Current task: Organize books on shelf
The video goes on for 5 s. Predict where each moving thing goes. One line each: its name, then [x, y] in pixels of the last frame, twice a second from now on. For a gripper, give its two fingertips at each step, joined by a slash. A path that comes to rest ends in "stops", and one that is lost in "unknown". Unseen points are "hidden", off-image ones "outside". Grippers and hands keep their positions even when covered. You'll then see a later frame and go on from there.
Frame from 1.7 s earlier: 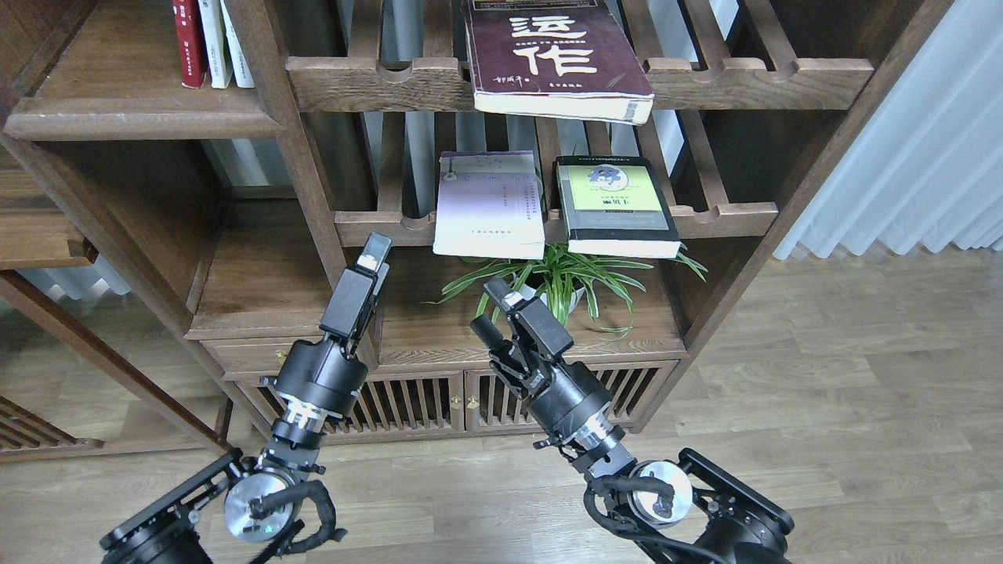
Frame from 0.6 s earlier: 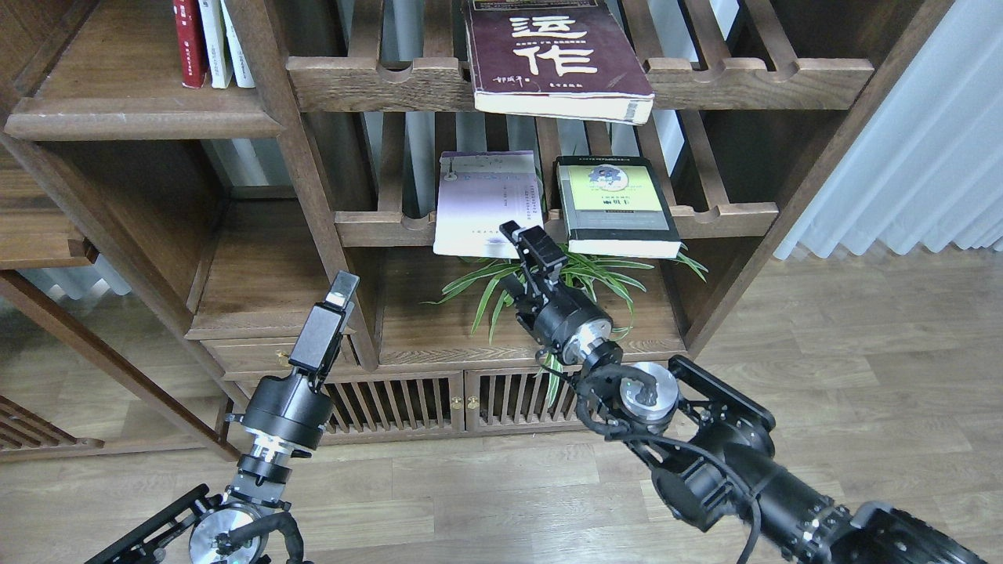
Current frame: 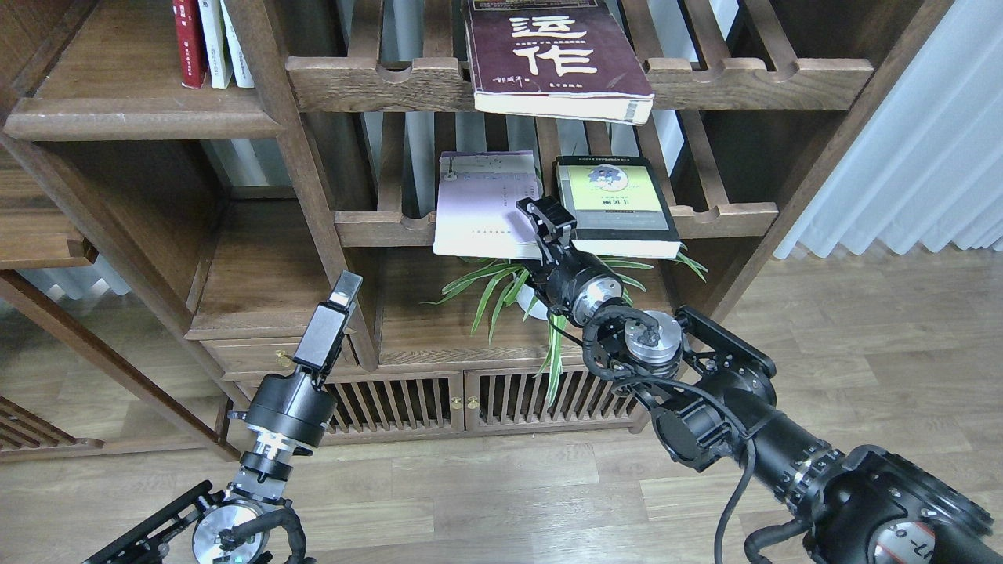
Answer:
pale lavender book: [489, 205] [489, 205] [489, 205] [488, 202] [476, 186] [453, 178] [439, 201] [431, 249] [414, 282] [394, 313] [387, 322]
robot's left gripper: [323, 270]/[395, 303] [325, 272]/[397, 304] [326, 271]/[398, 303] [326, 271]/[398, 302] [299, 264]/[373, 289] [266, 238]/[344, 257] [290, 222]/[362, 254] [290, 235]/[355, 276] [315, 254]/[374, 298] [345, 276]/[398, 323] [367, 292]/[401, 327]
robot's right gripper: [552, 226]/[500, 246] [533, 240]/[488, 262] [532, 226]/[495, 243] [528, 229]/[517, 233] [512, 201]/[509, 202] [474, 203]/[471, 205] [485, 225]/[482, 227] [484, 277]/[481, 280] [468, 302]/[465, 305] [448, 329]/[445, 333] [443, 330]/[440, 335]

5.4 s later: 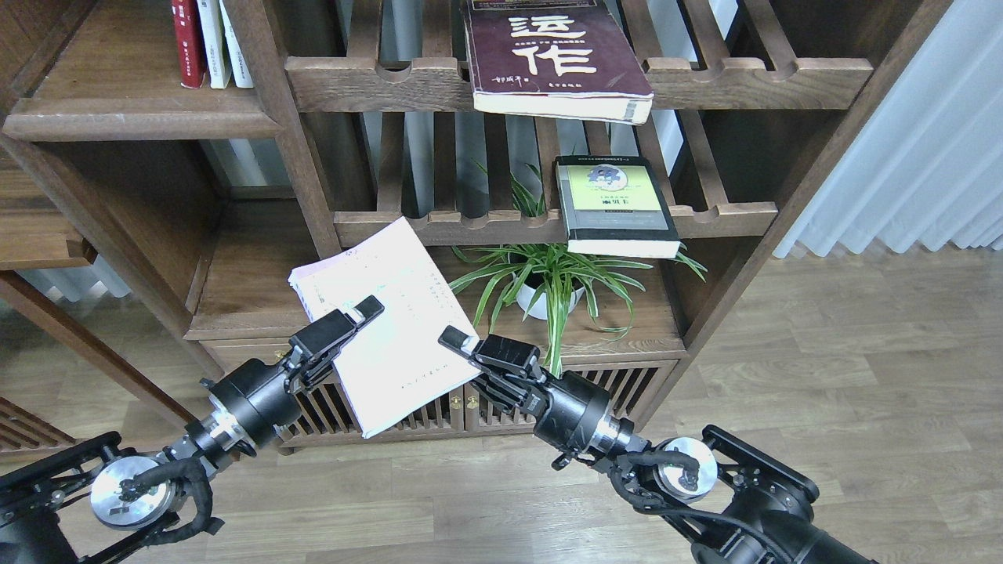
pale lavender book: [387, 326] [382, 332] [387, 341] [349, 307] [294, 265] [218, 221] [137, 194] [81, 125] [35, 49] [51, 22] [91, 22]
robot's left gripper: [379, 303]/[396, 322] [385, 318]/[388, 322] [384, 321]/[387, 325] [361, 300]/[364, 304] [290, 238]/[294, 242] [218, 201]/[221, 205] [152, 185]/[153, 187] [55, 85]/[56, 86] outside outside outside
robot's right gripper: [438, 338]/[435, 343] [438, 336]/[429, 349] [460, 324]/[421, 389] [507, 301]/[463, 355] [513, 283]/[468, 335] [518, 280]/[475, 333] [508, 280]/[466, 335] [507, 275]/[465, 331] stops

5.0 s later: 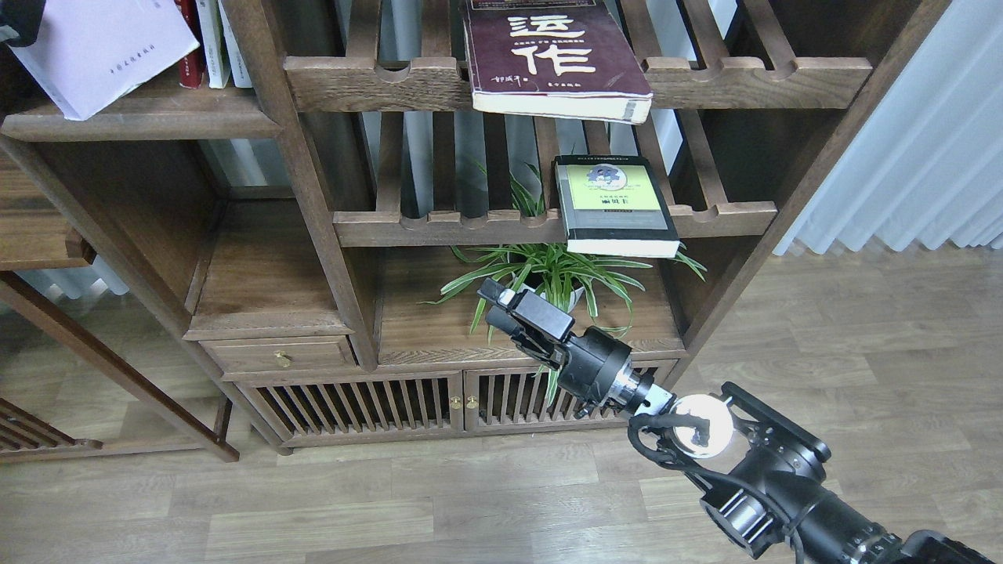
pale lavender book: [91, 22] [72, 9] [67, 6] [98, 9] [133, 18] [139, 25] [140, 31] [142, 35] stops
robot's left gripper: outside outside outside outside outside outside outside outside outside outside [93, 44]/[176, 63]
robot's right gripper: [506, 270]/[465, 327] [506, 273]/[464, 330] [505, 272]/[463, 329] [495, 272]/[453, 329] [495, 272]/[453, 329] [496, 271]/[453, 328] [499, 268]/[456, 324] [504, 268]/[461, 325] [522, 239]/[473, 291] [544, 218]/[490, 264] [585, 210]/[525, 243]

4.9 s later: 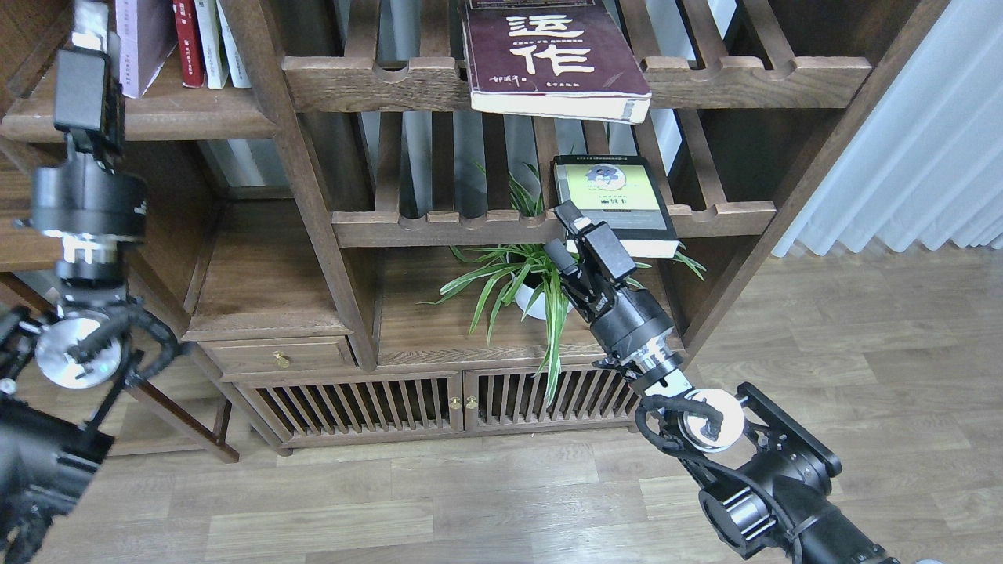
black and green book: [616, 205] [616, 205] [616, 205] [616, 205] [624, 192] [613, 180] [528, 240] [489, 277] [444, 300] [440, 311] [440, 312]
robot's left gripper: [75, 20]/[162, 41] [187, 149]/[254, 162] [275, 200]/[338, 219] [300, 218]/[377, 248] [314, 239]/[389, 270] [336, 248]/[407, 281] [368, 262]/[433, 301] [387, 282]/[450, 322] [394, 288]/[455, 326] [404, 287]/[460, 320] [444, 302]/[456, 310]
robot's right gripper: [585, 208]/[524, 242] [591, 245]/[535, 276] [608, 236]/[555, 261] [634, 215]/[592, 226] [635, 206]/[632, 207] [617, 194]/[614, 195] [549, 253]/[546, 255] [504, 299]/[501, 302] [469, 314]/[466, 317] [466, 326]/[463, 329] [465, 324]/[462, 327]

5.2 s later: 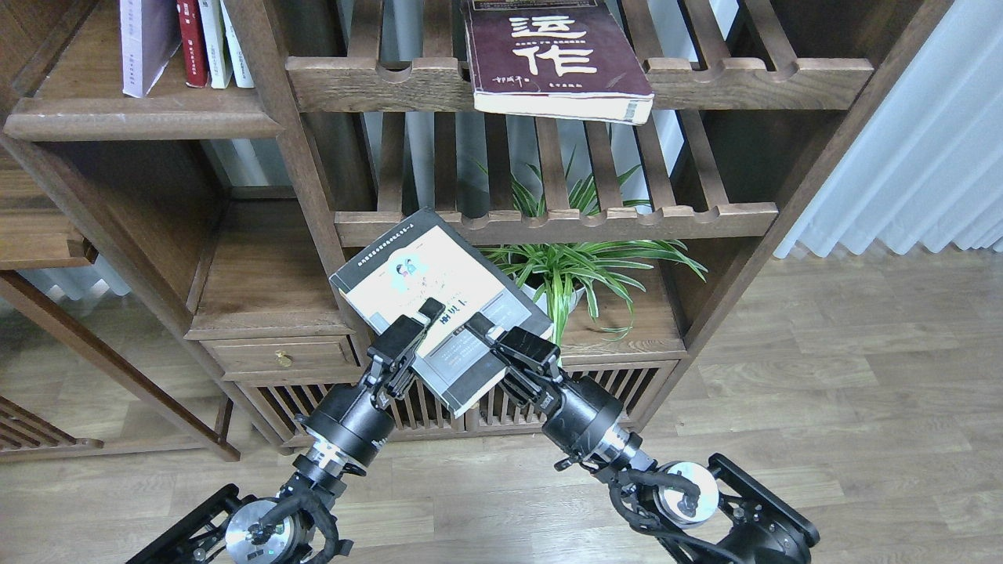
black and green book: [440, 312] [441, 313] [419, 318] [387, 326] [312, 268] [229, 210] [169, 154] [141, 116] [95, 78] [64, 52] [26, 40]
robot's left gripper: [450, 310]/[454, 312] [448, 311]/[452, 314] [450, 319]/[454, 322] [400, 329]/[401, 331] [342, 286]/[342, 286] [244, 210]/[244, 210] [199, 155]/[199, 155] [170, 121]/[170, 121] [98, 76]/[99, 76] [44, 27]/[45, 28] outside
robot's right gripper: [463, 324]/[459, 327] [471, 312]/[449, 333] [497, 299]/[459, 334] [570, 265]/[520, 296] [575, 262]/[524, 292] [566, 266]/[515, 299] [564, 267]/[514, 300] [565, 269]/[515, 302] [561, 270]/[511, 304] stops

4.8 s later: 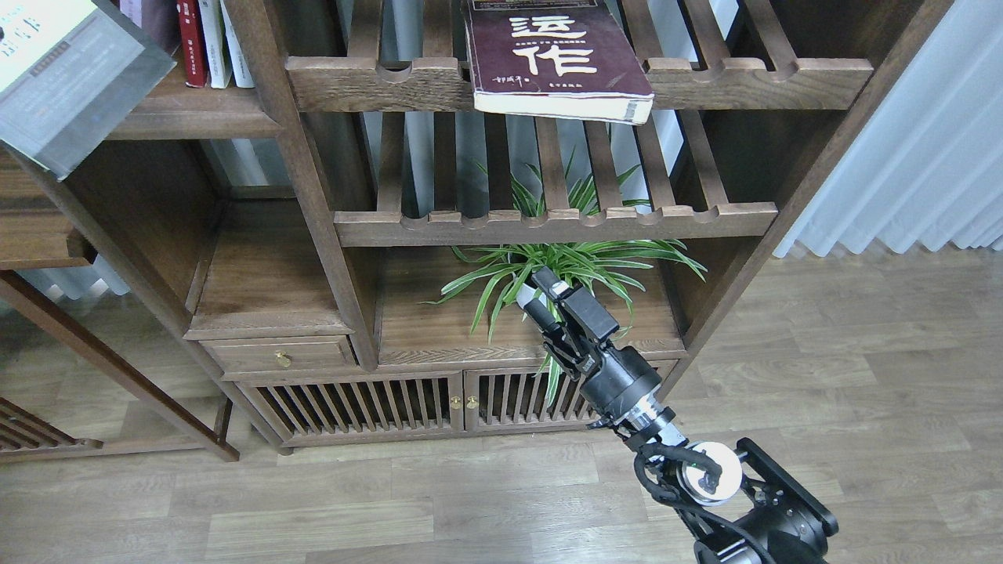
black and green book: [35, 47] [13, 28] [9, 17] hidden [5, 8] [19, 7] [47, 4] [89, 7] [102, 13] [90, 18] [91, 19]

